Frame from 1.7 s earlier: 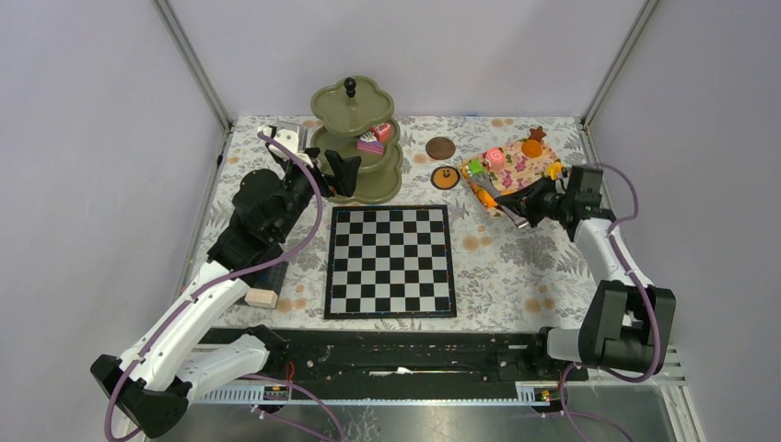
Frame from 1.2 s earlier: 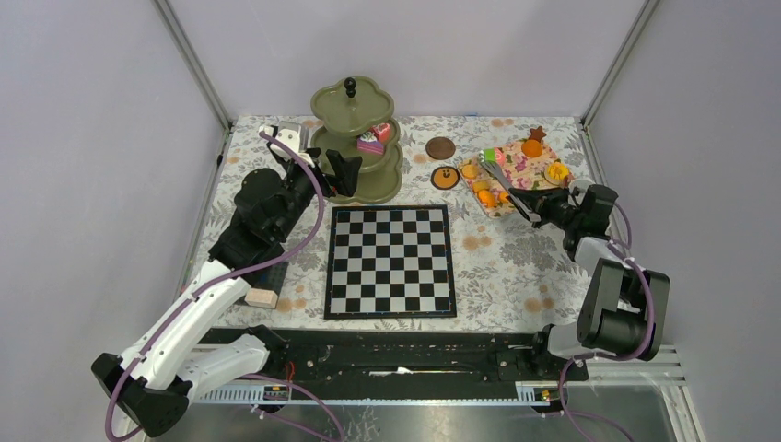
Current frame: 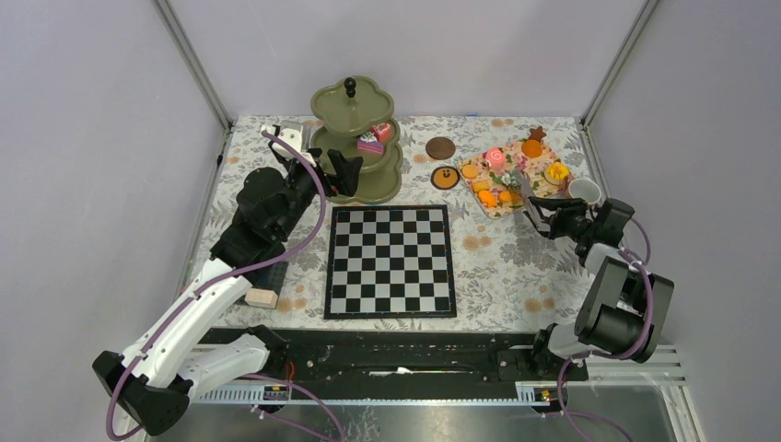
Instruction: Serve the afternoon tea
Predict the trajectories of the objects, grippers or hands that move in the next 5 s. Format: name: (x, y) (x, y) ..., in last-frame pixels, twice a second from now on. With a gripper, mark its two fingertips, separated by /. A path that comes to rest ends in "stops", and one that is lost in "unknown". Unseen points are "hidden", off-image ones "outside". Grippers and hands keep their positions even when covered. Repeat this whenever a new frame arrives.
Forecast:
metal serving tongs: (528, 201) (524, 197) (520, 193) (516, 189) (518, 188) (519, 187) (518, 185) (518, 182) (520, 183) (522, 185) (524, 189)
green cake slice: (509, 178) (509, 177) (510, 176) (511, 174) (513, 171) (515, 169) (515, 168) (516, 166) hidden (519, 165) (520, 165)
robot's right gripper: (530, 197)/(526, 209) (537, 194)/(541, 208) (515, 202)/(528, 213) (510, 193)/(521, 206) (510, 187)/(524, 199) (508, 187)/(519, 200) (501, 189)/(511, 200) (507, 188)/(516, 195) (511, 191)/(524, 197) (516, 192)/(522, 194) (519, 196)/(525, 198)

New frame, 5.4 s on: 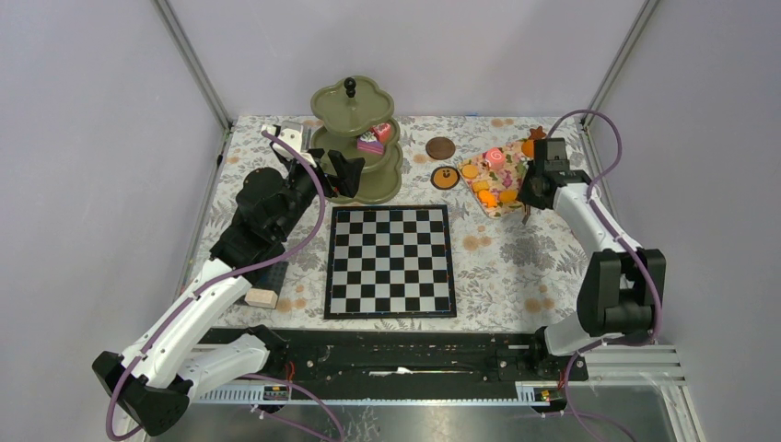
metal serving tongs: (526, 193) (509, 181) (405, 182) (358, 170) (359, 162) (358, 166) (358, 168) (374, 188) (442, 205) (502, 188) (510, 177)
green cake slice: (522, 168) (497, 147) (371, 147) (324, 139) (342, 138) stops
robot's right gripper: (522, 199)/(528, 201) (505, 189)/(511, 191) (408, 194)/(414, 193) (358, 178)/(364, 177) (355, 163)/(362, 162) (355, 171)/(364, 169) (352, 173)/(366, 171) (370, 191)/(384, 189) (437, 211)/(448, 210) (504, 191)/(516, 194) (510, 182)/(521, 186)

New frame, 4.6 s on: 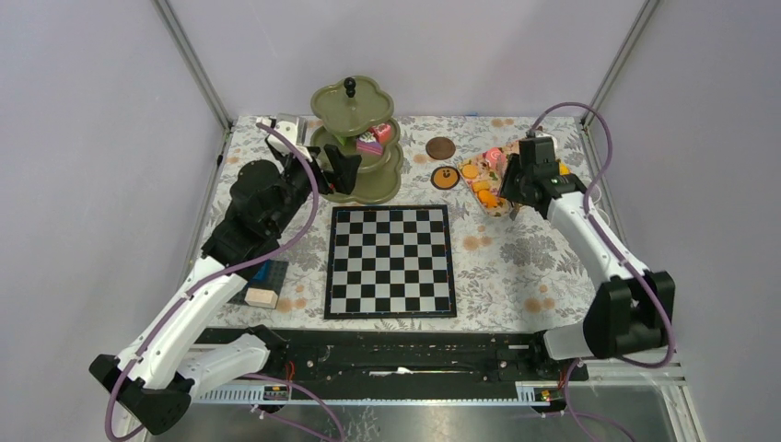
metal serving tongs: (509, 186) (511, 175) (512, 165) (518, 169) (529, 171) (533, 166) (536, 170) (547, 180) (552, 186) (542, 182) (531, 173)
pink swirl roll cake: (494, 159) (494, 159) (494, 159) (500, 159) (509, 160) (510, 161) (513, 160) (520, 159) (525, 159) (525, 157) hidden
robot's right gripper: (502, 191)/(514, 194) (511, 180)/(521, 185) (505, 168)/(510, 171) (511, 174)/(516, 178) (521, 175)/(525, 180) (528, 170)/(532, 174) (527, 178)/(532, 182) (542, 181)/(546, 186) (542, 185)/(546, 190) (528, 188)/(541, 197) (521, 177)/(538, 187)

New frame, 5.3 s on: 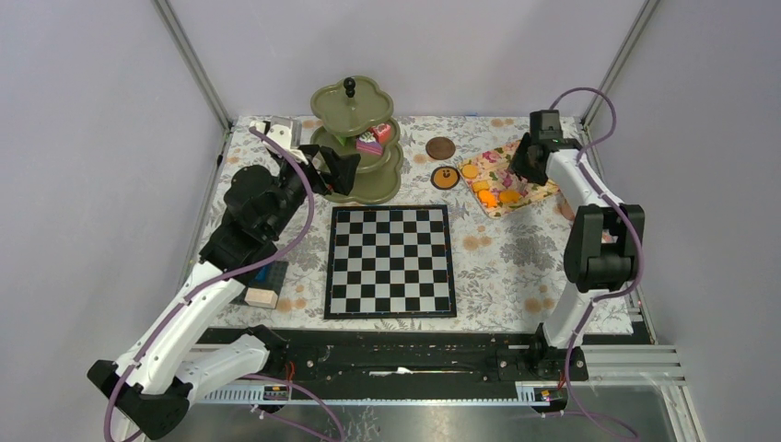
metal serving tongs: (524, 165) (516, 165) (465, 169) (397, 173) (350, 170) (342, 161) (342, 162) (346, 165) (355, 169) (391, 179) (436, 191)
pink swirl roll cake: hidden hidden hidden (358, 143) (317, 143) (322, 136) (324, 135) (327, 137) stops
robot's left gripper: (319, 145)/(357, 153) (313, 145)/(352, 152) (314, 146)/(353, 154) (311, 146)/(350, 152) (301, 145)/(342, 150) (298, 146)/(338, 150) (298, 146)/(338, 150) (298, 146)/(339, 150) stops
robot's right gripper: (514, 173)/(530, 180) (514, 174)/(525, 178) (501, 178)/(510, 181) (388, 183)/(395, 182) (337, 175)/(345, 173) (338, 165)/(347, 163) (342, 168)/(350, 166) (348, 171)/(357, 169) (351, 175)/(365, 171) (351, 178)/(368, 173) (403, 206)/(418, 201)

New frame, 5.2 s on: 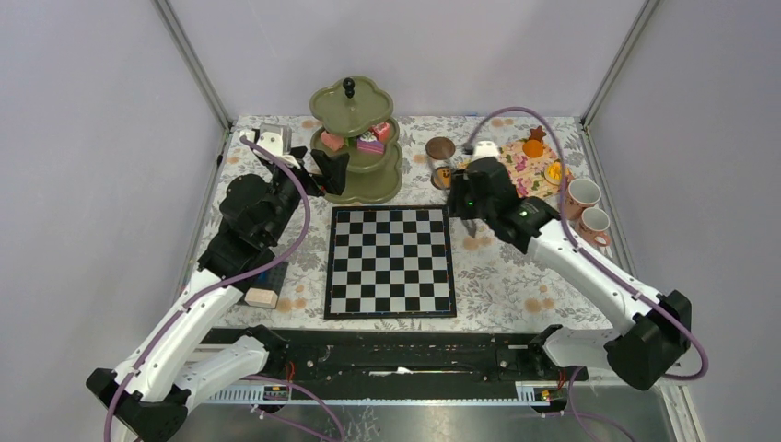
metal serving tongs: (458, 197) (527, 172) (543, 147) (545, 143) (545, 142) (545, 142) (546, 143) (549, 143) (523, 144) (438, 114) (400, 114)
brown star cookie: (537, 133) (537, 133) (537, 133) (537, 133) (538, 132) (539, 132) (540, 131) (543, 128) (516, 122) (420, 81) (378, 87)
robot's left gripper: (307, 147)/(346, 152) (308, 147)/(348, 153) (309, 147)/(348, 153) (310, 148)/(349, 153) (311, 148)/(350, 153) (311, 148)/(350, 154) (312, 149)/(351, 154) (312, 149)/(351, 154) (313, 149)/(351, 154) (295, 137)/(332, 139) (288, 142)/(325, 144)
robot's right gripper: (448, 201)/(462, 199) (515, 177)/(528, 184) (535, 150)/(548, 159) (536, 145)/(551, 154) (536, 146)/(551, 154) (535, 143)/(549, 151) (536, 146)/(546, 152) (537, 149)/(547, 154) (518, 162)/(526, 168) (421, 122)/(429, 125) (394, 127)/(403, 130)

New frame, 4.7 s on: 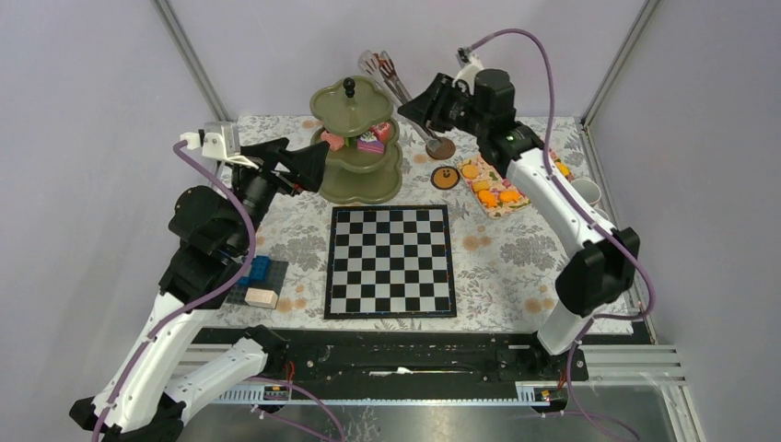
metal serving tongs: (404, 103) (408, 114) (426, 112) (452, 117) (470, 155) (485, 189) (481, 190) (482, 193) (485, 195) (487, 190) (475, 175)
brown star cookie: (382, 65) (376, 90) (372, 97) (369, 103) stops
round golden biscuit: (470, 171) (470, 171) (470, 171) (470, 171) (470, 171) (470, 171) (471, 171) (472, 171) (474, 172) (475, 167) (462, 150)
robot's left gripper: (289, 138)/(327, 140) (288, 142)/(325, 144) (288, 142)/(325, 144) (292, 146)/(330, 149) (309, 164)/(347, 167) (310, 171)/(348, 176) (310, 170)/(348, 175) (310, 170)/(348, 175) (308, 178)/(345, 181) (297, 180)/(331, 180) (264, 157)/(301, 154)
robot's right gripper: (400, 110)/(408, 113) (393, 130)/(403, 132) (391, 126)/(405, 129) (459, 128)/(475, 130) (491, 195)/(507, 199) (480, 192)/(496, 195) (476, 195)/(491, 197) (479, 197)/(491, 199) (482, 199)/(493, 200) (486, 195)/(496, 197) (476, 180)/(486, 182)

